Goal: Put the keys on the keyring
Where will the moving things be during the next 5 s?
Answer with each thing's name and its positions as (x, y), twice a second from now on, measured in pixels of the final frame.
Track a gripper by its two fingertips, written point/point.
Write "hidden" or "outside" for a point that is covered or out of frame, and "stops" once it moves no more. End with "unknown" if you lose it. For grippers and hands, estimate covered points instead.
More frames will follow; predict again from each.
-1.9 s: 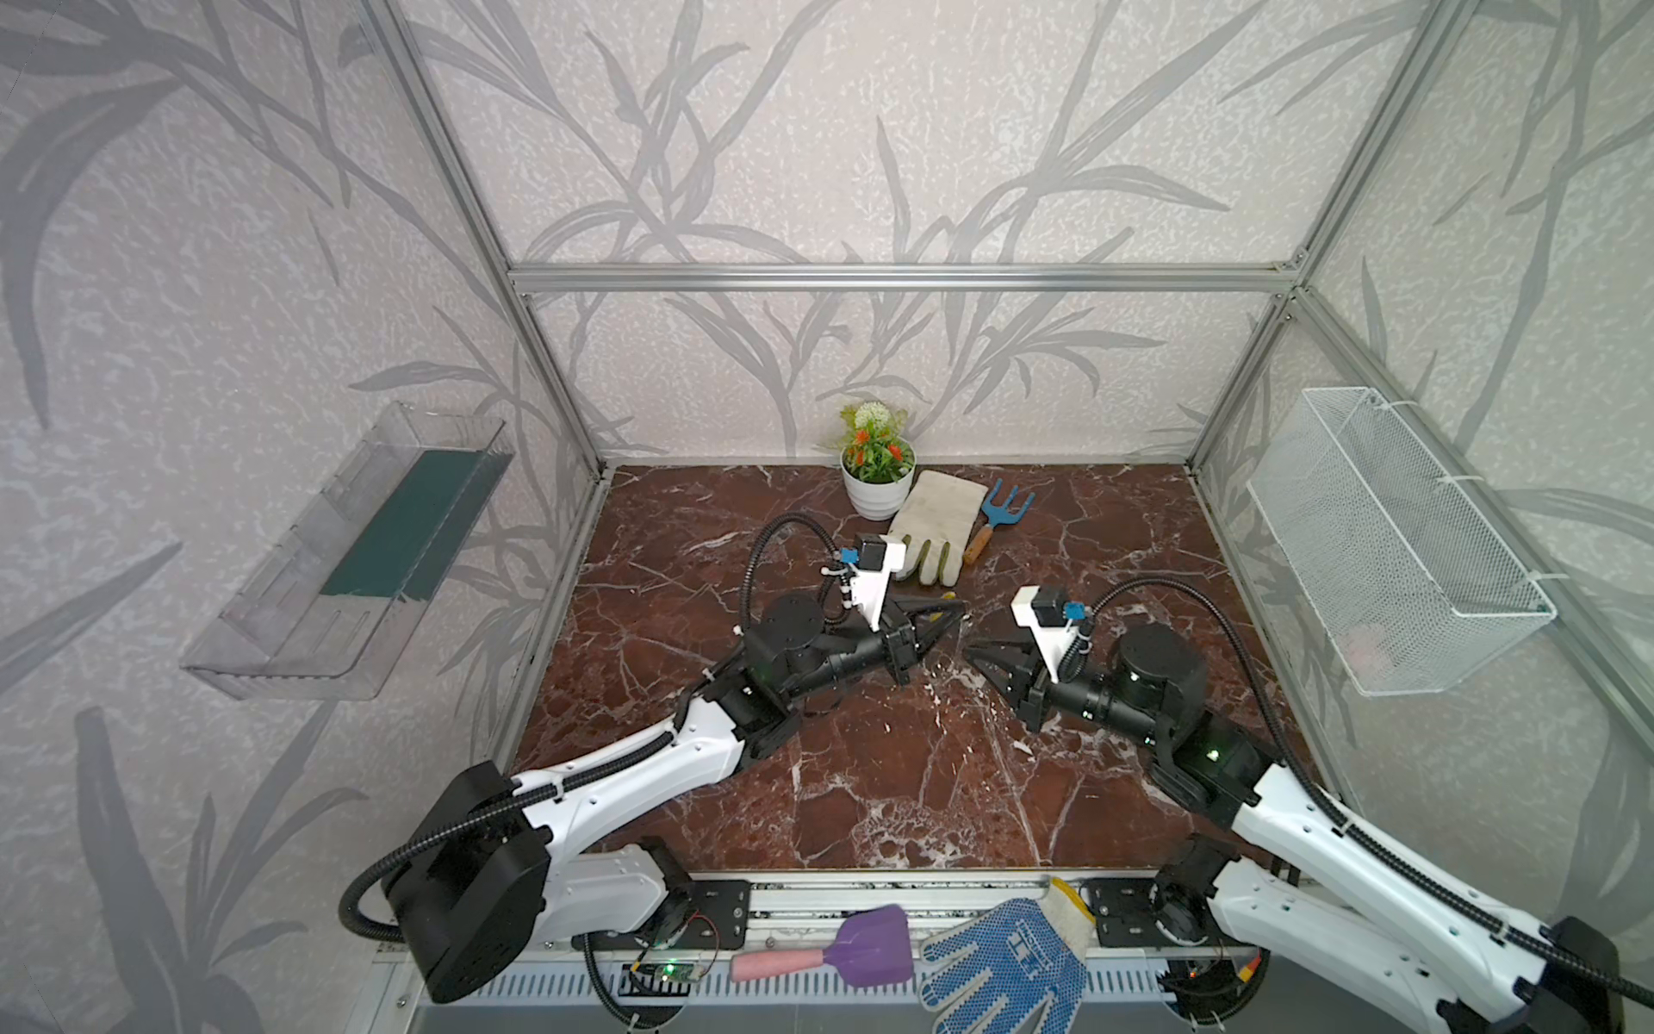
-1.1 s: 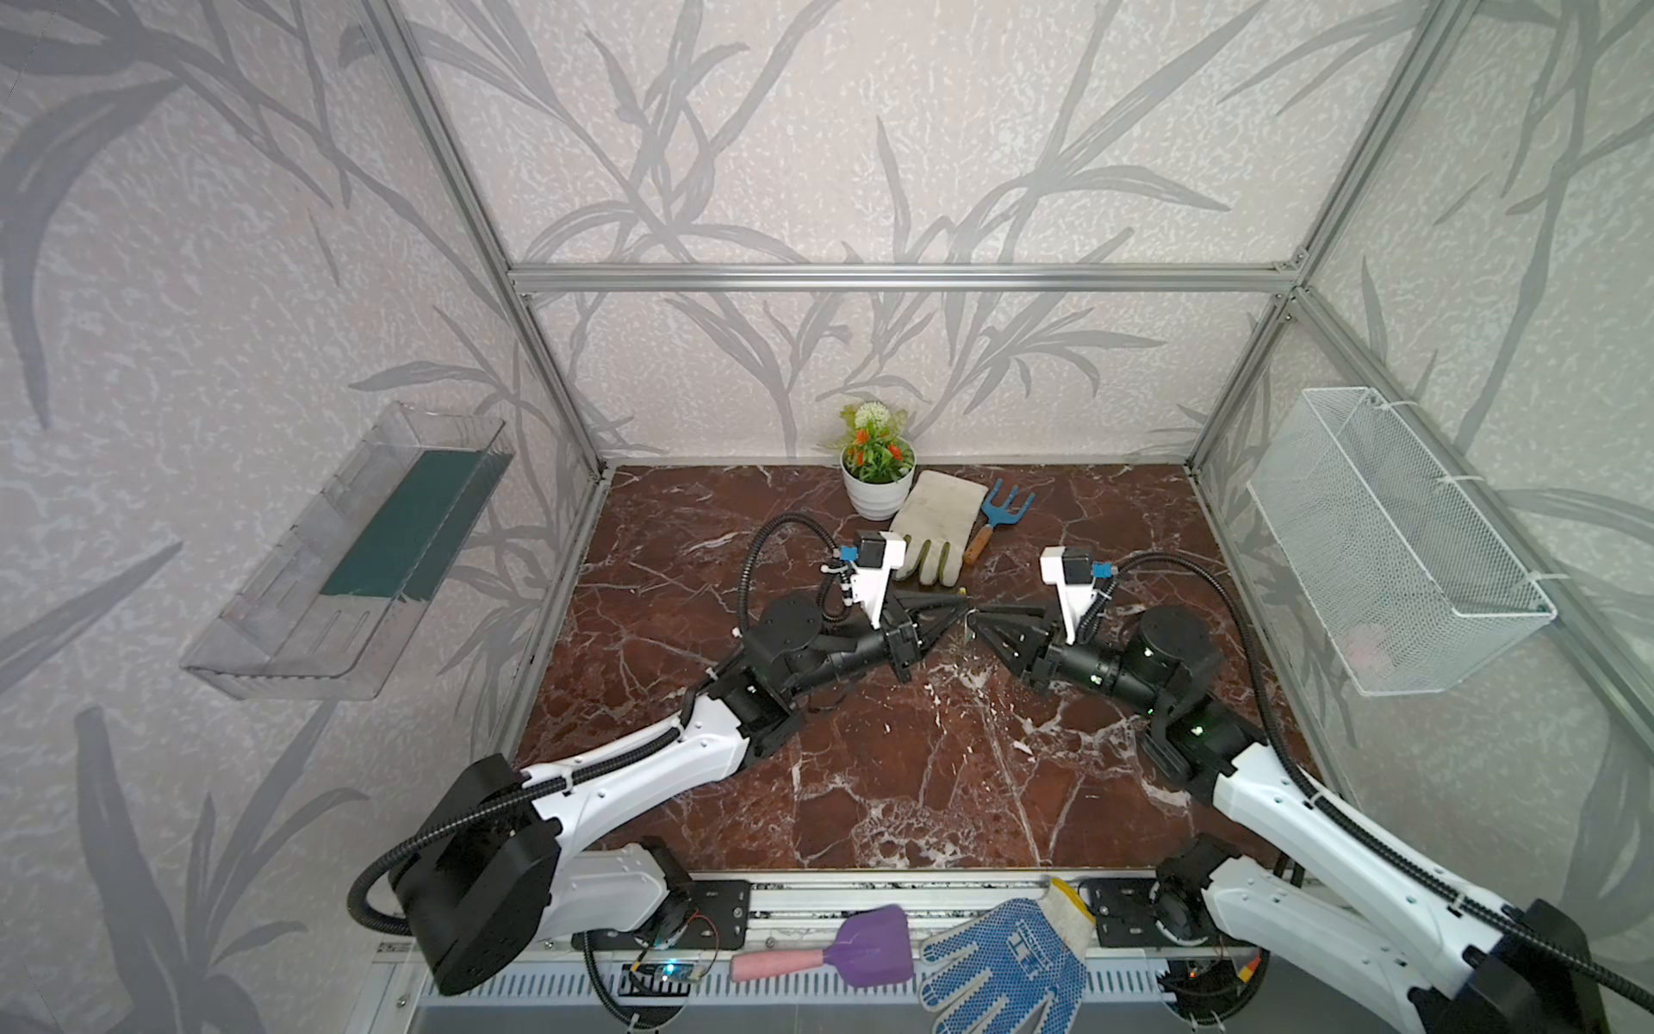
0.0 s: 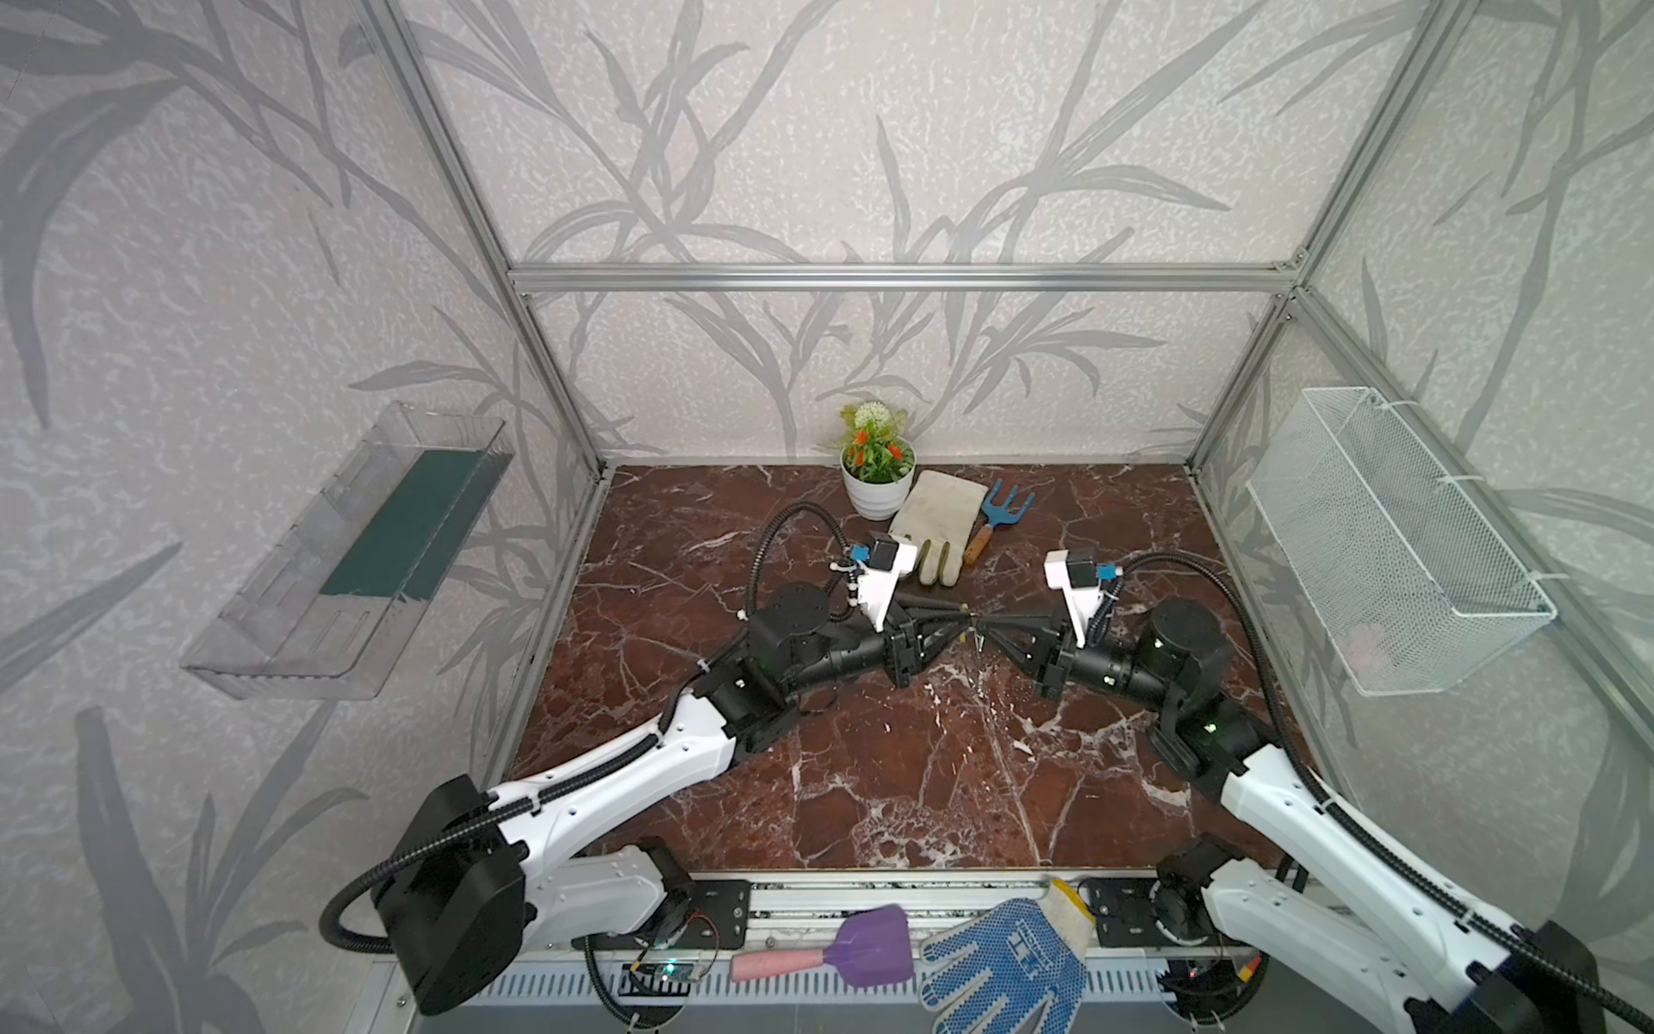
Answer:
small metal keyring: (972, 618) (957, 632) (943, 659) (940, 667) (941, 662) (948, 638) (957, 629) (958, 630) (959, 629) stops
green-capped key: (974, 633) (965, 653) (943, 677) (943, 682) (946, 675) (954, 654) stops
yellow-capped key: hidden (946, 649) (930, 644) (930, 654) (930, 657) hidden (950, 642) (947, 643) (934, 620) (943, 606) hidden
left gripper: (969, 613)/(969, 618) (952, 625)/(952, 630) (938, 659)/(936, 664) (938, 665)/(935, 670) (937, 659)/(935, 664) (941, 636)/(941, 641) (950, 623)/(950, 628) (954, 623)/(954, 628) (958, 621)/(958, 626) stops
right gripper: (977, 618)/(977, 623) (962, 635)/(962, 640) (948, 651)/(948, 657) (943, 660)/(943, 665) (950, 657)/(949, 665) (979, 644)/(974, 659) (972, 641)/(968, 655) (967, 639)/(963, 649) (957, 642)/(955, 650) (969, 647)/(961, 661) (965, 649)/(954, 664)

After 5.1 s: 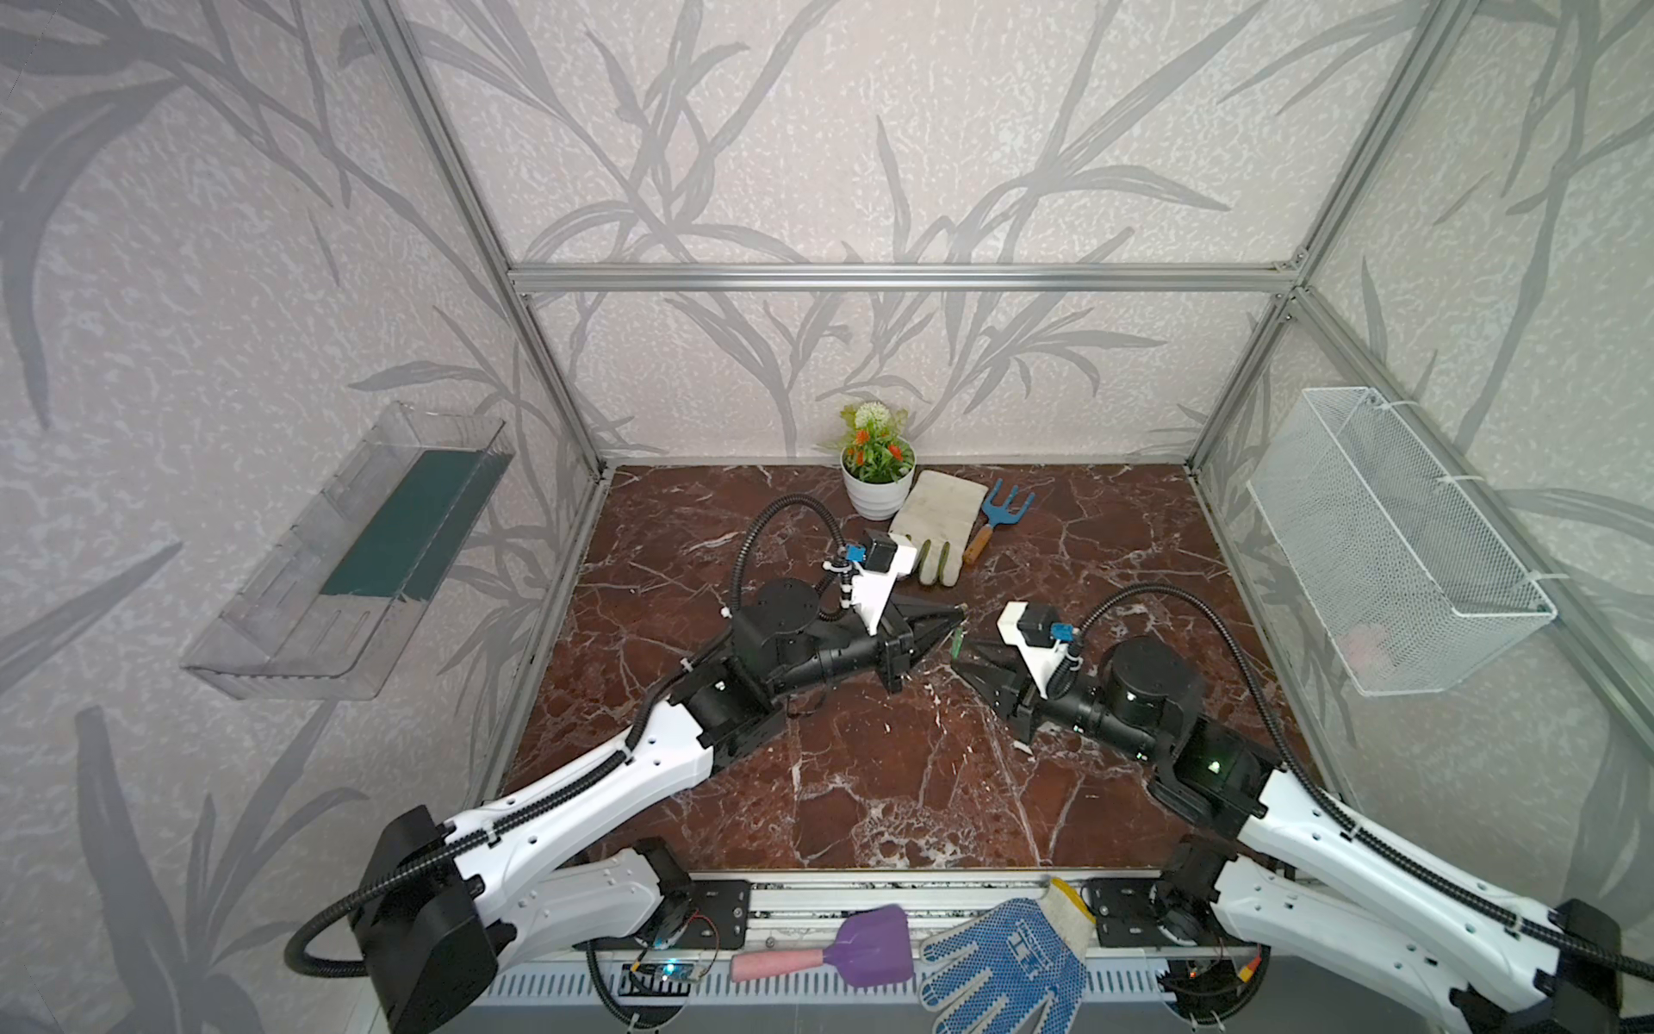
right gripper: (961, 649)/(951, 664) (961, 641)/(954, 651) (967, 639)/(960, 648) (972, 637)/(967, 645) (981, 630)/(972, 642) (985, 627)/(974, 644) (985, 628)/(974, 649) (979, 633)/(972, 644) (972, 654)/(959, 667) (984, 624)/(981, 637) (986, 606)/(984, 618)

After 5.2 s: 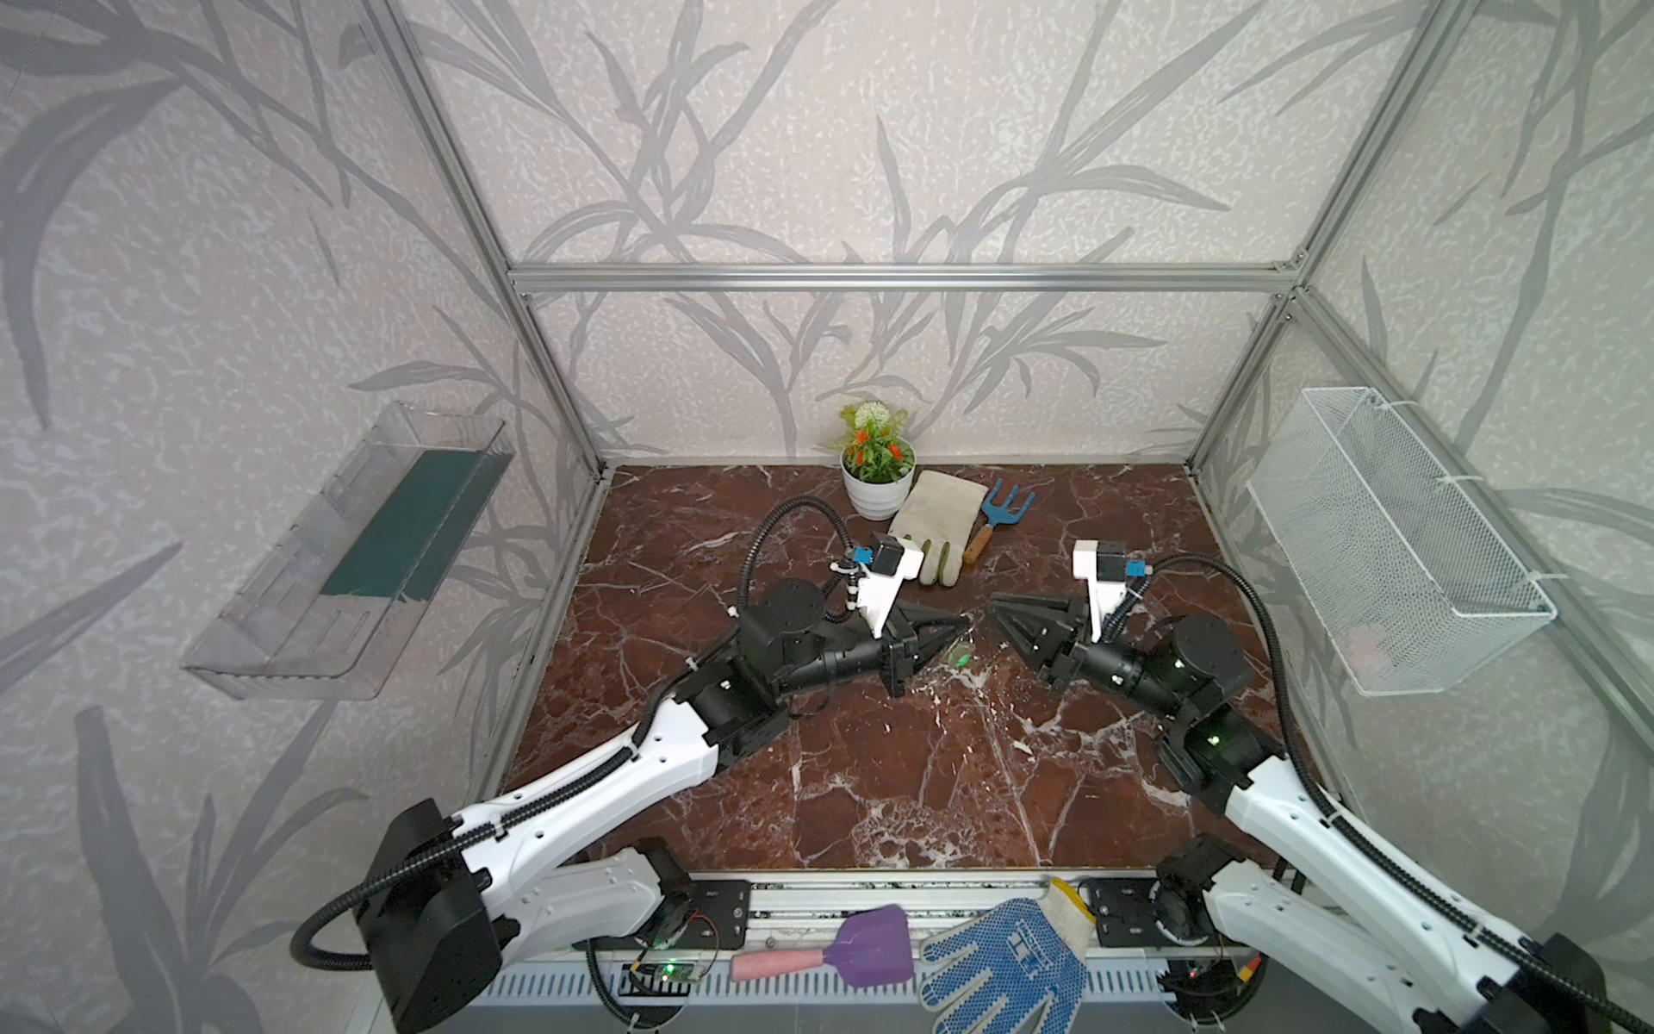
green-capped key: (961, 651) (963, 651) (963, 650) (959, 646) (963, 645) (972, 646) (978, 657) (982, 663) (981, 664) (976, 652) (970, 619)
yellow-capped key: hidden hidden hidden hidden hidden (982, 618) (974, 643) (970, 655) (965, 657) hidden (951, 576)
right gripper: (990, 600)/(987, 613) (986, 605)/(984, 616) (980, 611)/(980, 619) (972, 615)/(972, 623) (976, 615)/(976, 623) (983, 623)/(983, 629) (981, 632)/(981, 637) (979, 635)/(979, 643) (979, 636)/(979, 642) (990, 624)/(990, 638) (974, 632)/(972, 646)

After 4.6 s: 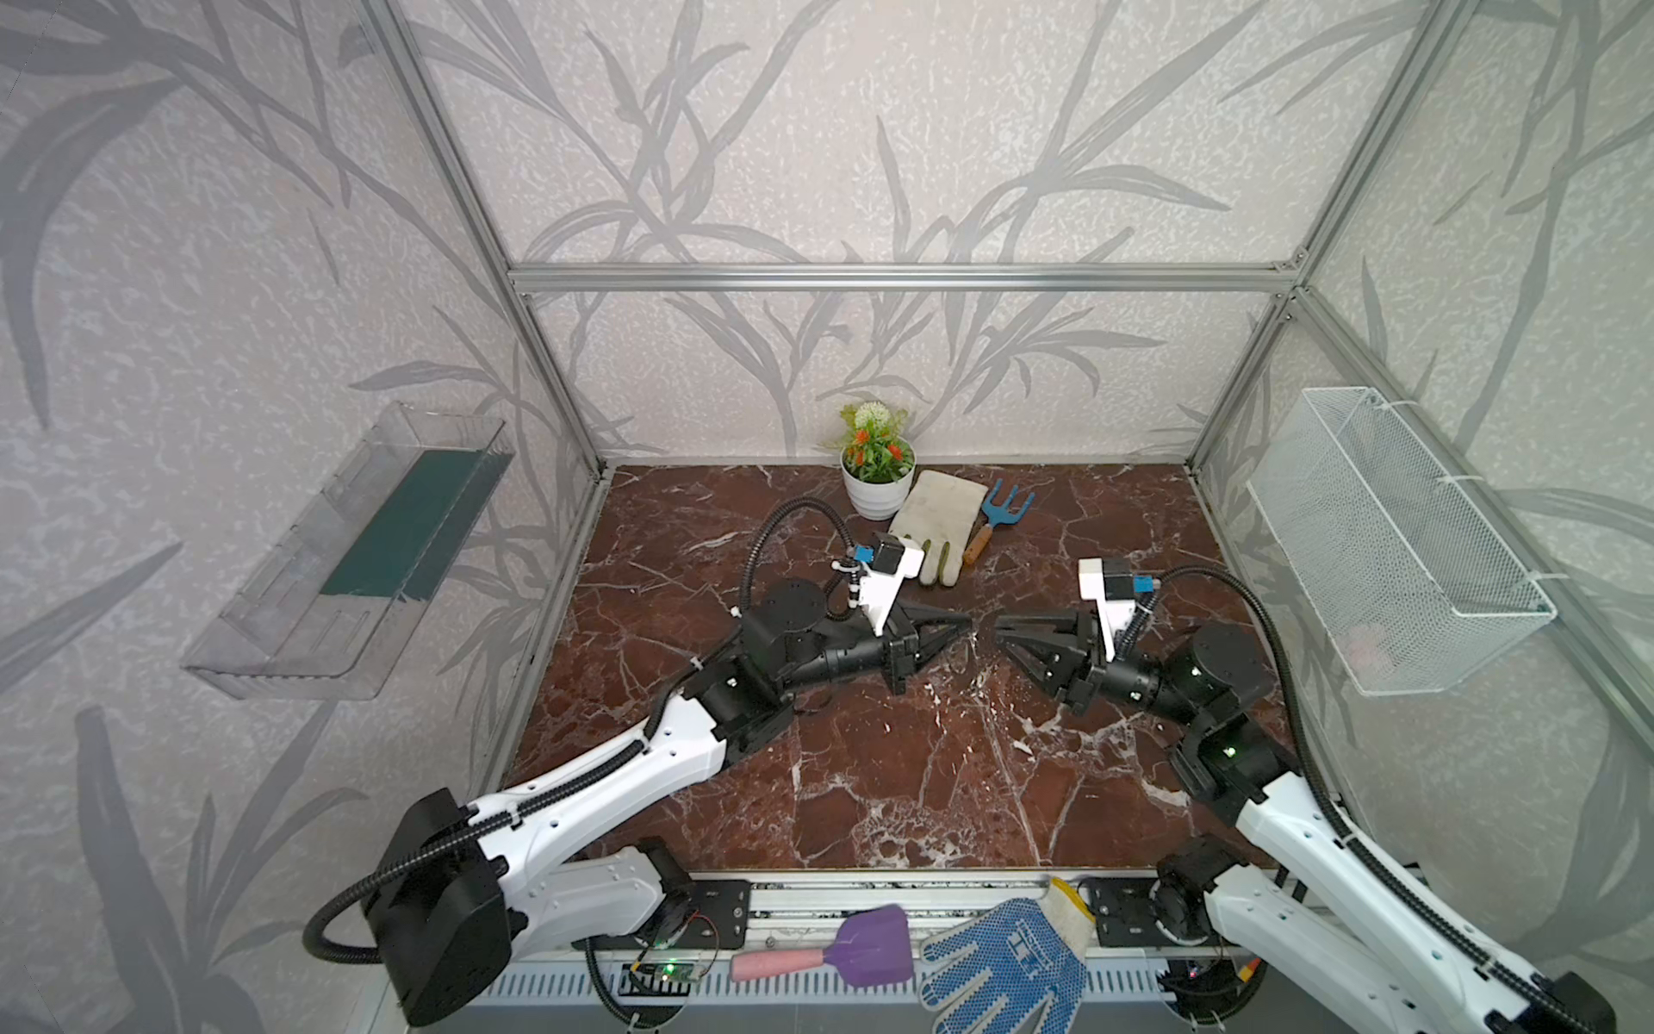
green-capped key: (974, 646) (969, 613) (974, 613) (971, 614) (974, 626) (975, 629) (979, 633) (972, 632) stops
yellow-capped key: hidden (951, 576) (981, 602) (985, 603) (961, 615) (935, 614) (961, 622) (962, 627) (954, 625) (941, 620) (933, 618)
right gripper: (995, 618)/(995, 636) (969, 636)/(967, 649) (958, 631)/(953, 647) (965, 627)/(960, 644) (982, 623)/(977, 641) (975, 611)/(973, 619) (990, 601)/(990, 611) (996, 589)/(994, 601) (992, 587)/(990, 599) (984, 593)/(983, 602) (977, 598)/(977, 606)

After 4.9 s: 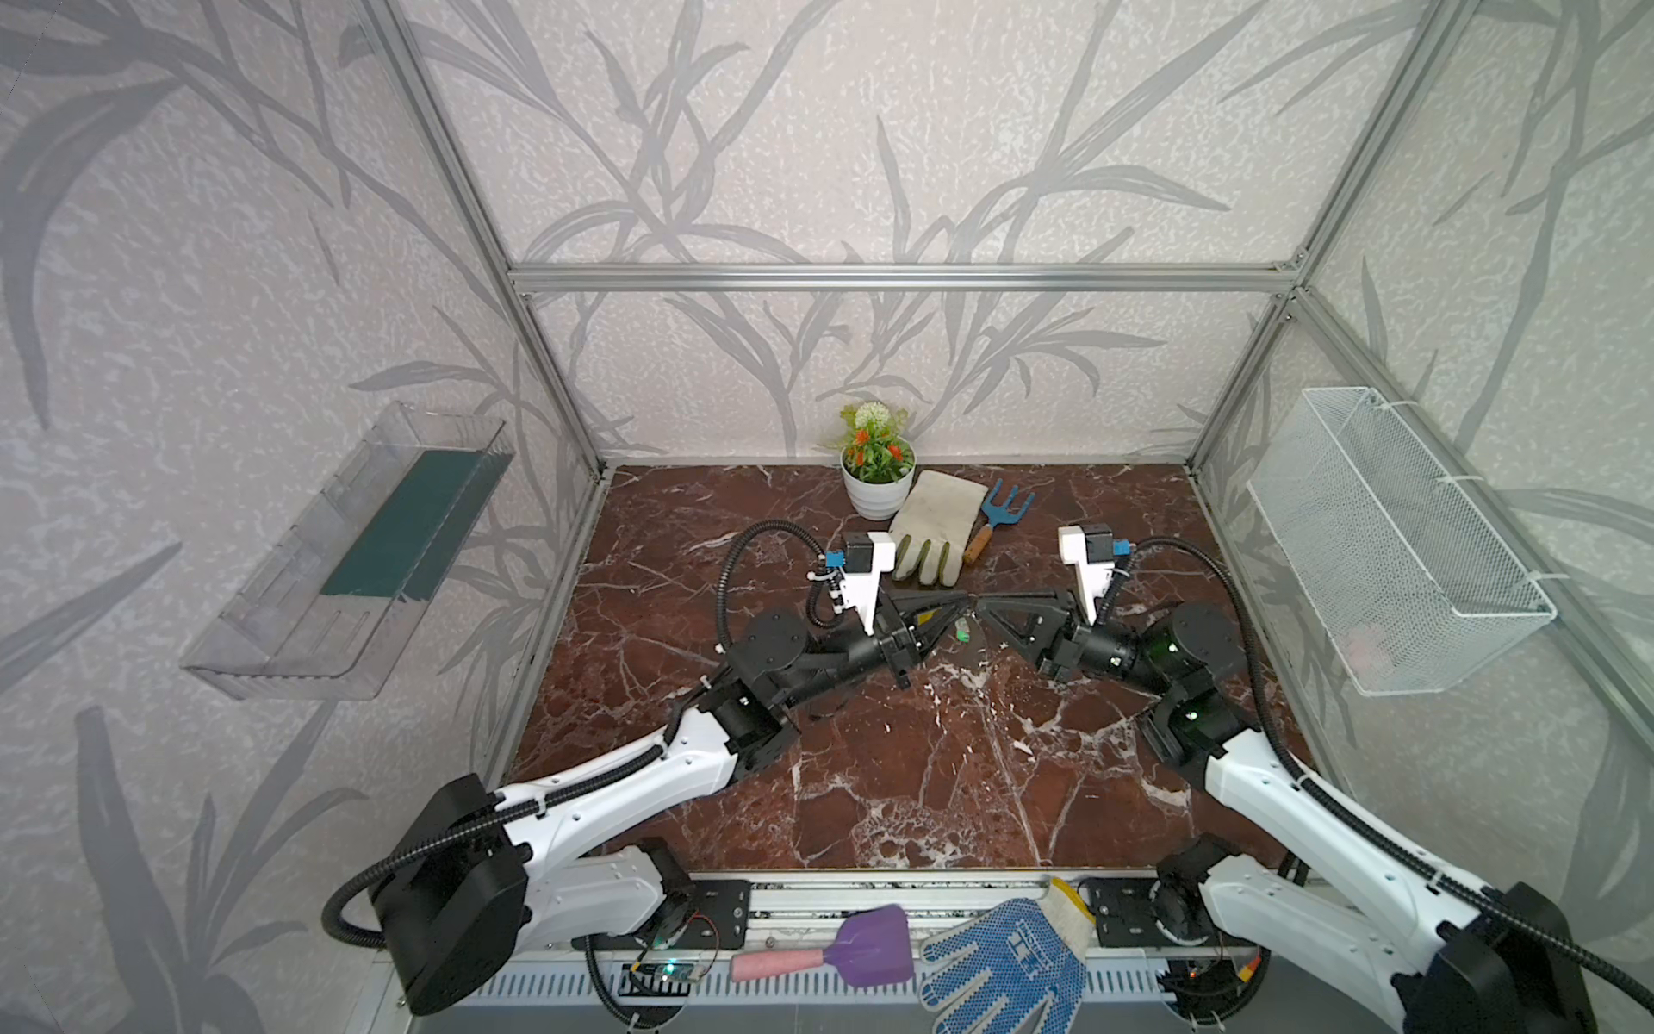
small metal keyring: (972, 602) (972, 605) (970, 614) (968, 634) (973, 649) (973, 649) (970, 647) (968, 638) (966, 624) (964, 610) (967, 610)
green-capped key: (961, 626) (965, 632) (970, 644) (976, 664) (972, 672) (968, 671) (969, 668) (966, 659) (961, 645) (956, 631) (964, 631)
yellow-capped key: (930, 615) (941, 629) (951, 641) (959, 650) (961, 664) (961, 664) (961, 663) (958, 647) (952, 624) (946, 600) (945, 601)
left gripper: (969, 597)/(969, 602) (966, 602)/(966, 607) (962, 612)/(962, 617) (959, 632)/(959, 637) (970, 646)/(970, 651) (970, 646)/(970, 651) (968, 645)/(968, 650) (965, 636)/(965, 641) (962, 623)/(962, 628) (959, 610)/(959, 615) (961, 607)/(961, 613)
right gripper: (977, 597)/(977, 605) (980, 603)/(980, 611) (980, 614)/(980, 622) (974, 633)/(974, 641) (974, 644)/(974, 649) (974, 644)/(974, 649) (973, 644)/(973, 649) (979, 645)/(977, 655) (991, 647)/(986, 665) (1003, 649)/(995, 675) (988, 652)/(977, 678)

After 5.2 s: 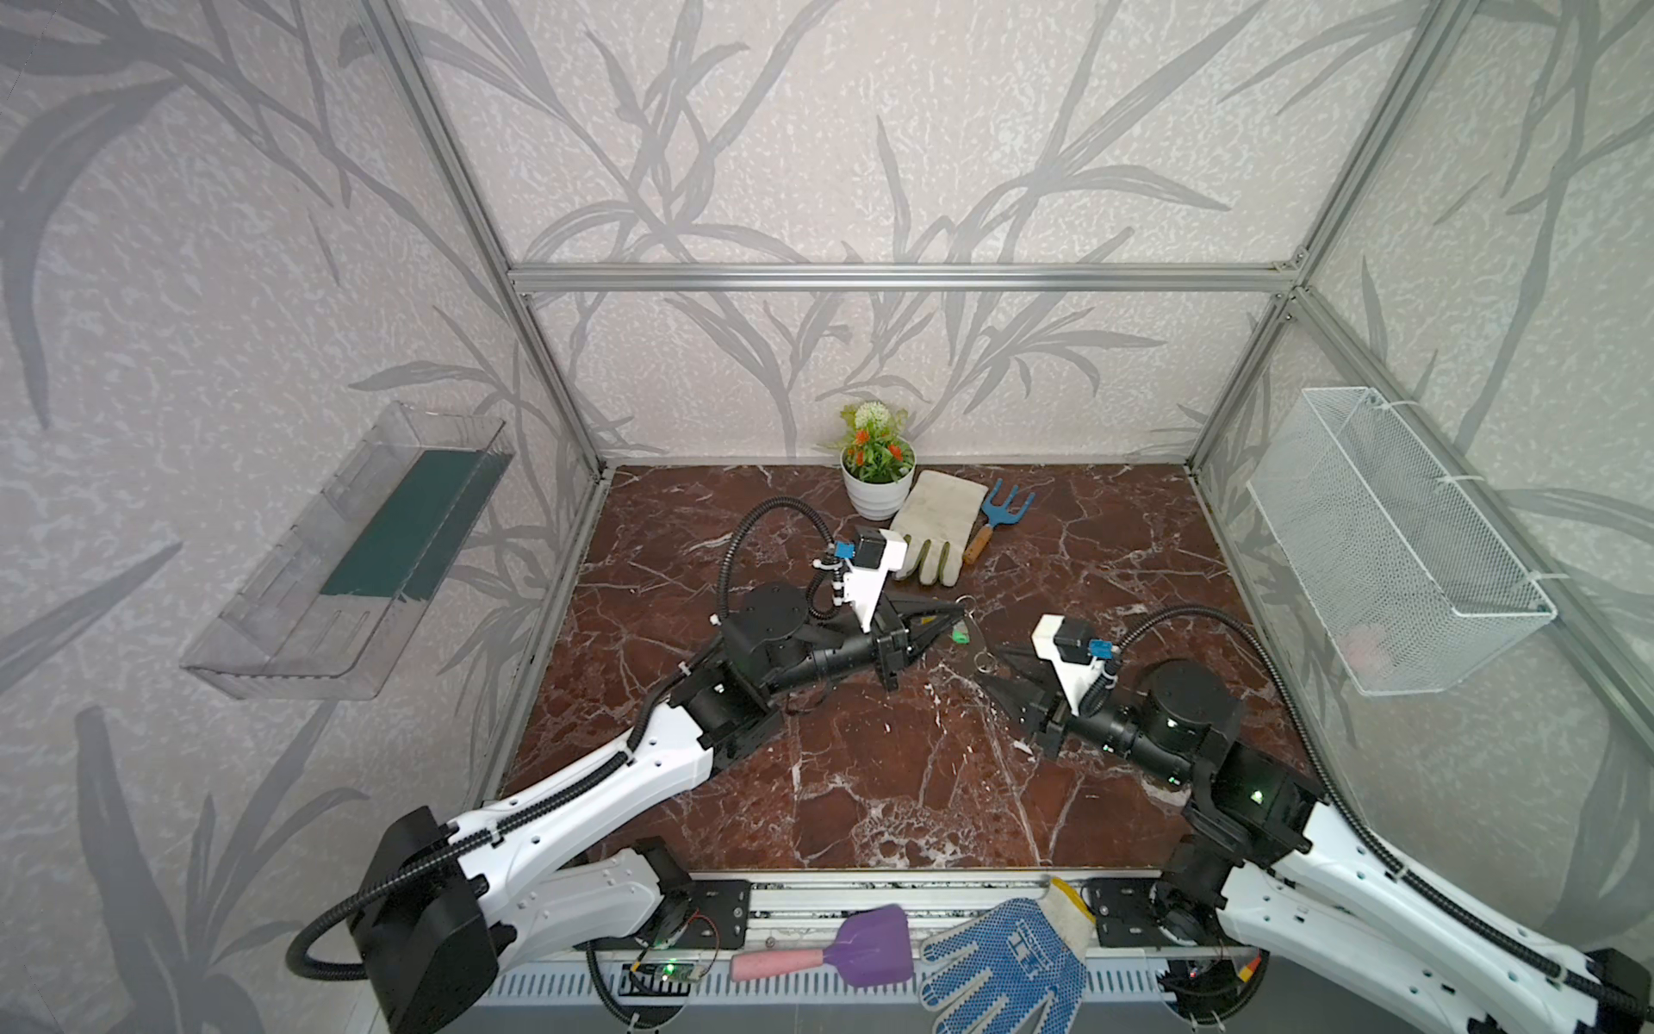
yellow-capped key: (943, 602) (938, 597) (972, 597) (967, 606) (949, 603) (959, 606) (958, 611) (951, 605) (969, 615) (946, 646) (949, 626)
right gripper: (987, 649)/(974, 675) (1003, 641)/(982, 662) (974, 633)/(964, 651) stops

